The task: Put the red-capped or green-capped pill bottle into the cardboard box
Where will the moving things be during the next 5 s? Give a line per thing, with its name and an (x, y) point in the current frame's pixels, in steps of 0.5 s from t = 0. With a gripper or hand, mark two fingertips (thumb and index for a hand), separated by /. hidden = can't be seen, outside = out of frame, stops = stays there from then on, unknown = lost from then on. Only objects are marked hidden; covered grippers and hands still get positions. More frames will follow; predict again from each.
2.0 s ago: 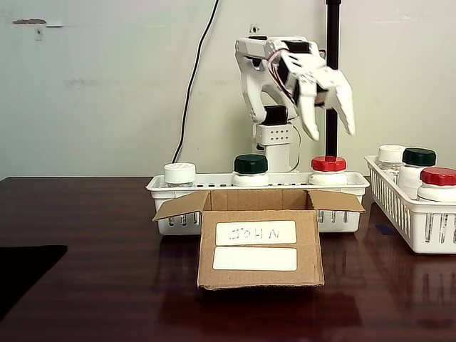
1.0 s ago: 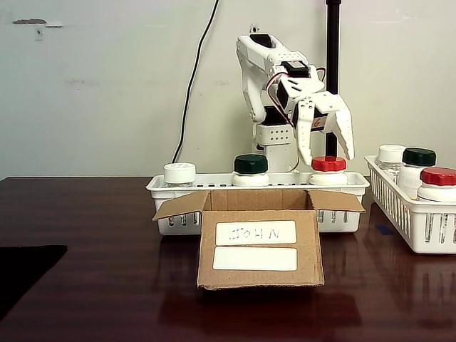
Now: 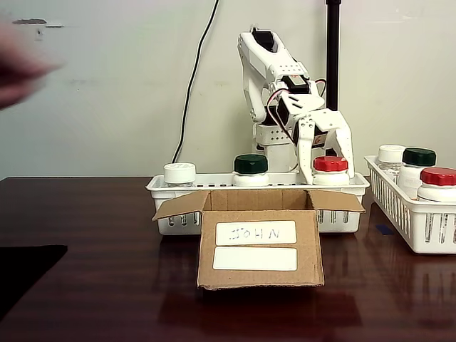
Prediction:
red-capped white pill bottle: (331, 191) (331, 190) (330, 189) (321, 190) (322, 190) (326, 190) (330, 190) (328, 183) (333, 123) (307, 129) (291, 156)
green-capped white pill bottle: (417, 185) (417, 185) (417, 185) (420, 173) (411, 133) (312, 177) (233, 215) stops
white robot gripper: (311, 185)/(352, 177) (318, 168)/(345, 163) (316, 153)/(337, 149) (289, 150)/(334, 141) (300, 157)/(346, 149) (303, 171)/(350, 162) (308, 182)/(353, 173) (311, 170)/(348, 163) (317, 107)/(352, 101) (284, 111)/(324, 106) (265, 136)/(309, 131)
human hand: (32, 89)/(60, 66) (260, 89)/(275, 81) (441, 103)/(448, 105) (435, 151)/(451, 141) (406, 121)/(432, 108) (307, 169)/(334, 154) (223, 209)/(262, 187) outside outside outside outside

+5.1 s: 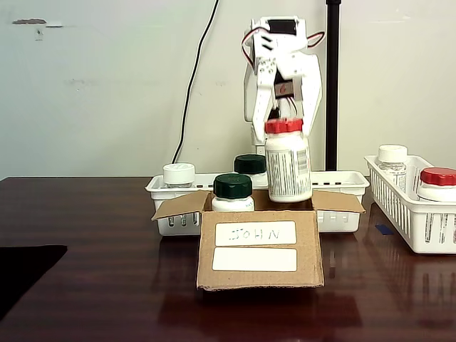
red-capped white pill bottle: (288, 161) (283, 210) (284, 212) (287, 213) (289, 213) (275, 210) (156, 185) hidden hidden hidden hidden
green-capped white pill bottle: (233, 215) (233, 215) (233, 215) (233, 215) (234, 215) (218, 211) (83, 186) hidden hidden hidden hidden
cardboard box labelled JOHN: (259, 238) (259, 238) (259, 238) (259, 238) (259, 238) (242, 235) (103, 210) hidden hidden hidden hidden
white robot gripper: (261, 141)/(306, 136) (255, 194)/(299, 187) (253, 194)/(300, 187) (279, 142)/(303, 139) (290, 118)/(301, 117) (282, 137)/(291, 136) (282, 166)/(291, 166) (288, 175)/(298, 175) (296, 180)/(307, 179) (299, 182)/(305, 181) (300, 182)/(305, 182)
human hand: outside outside outside outside (152, 179)/(154, 231) (177, 190)/(185, 238) (45, 162)/(40, 215) outside outside outside outside

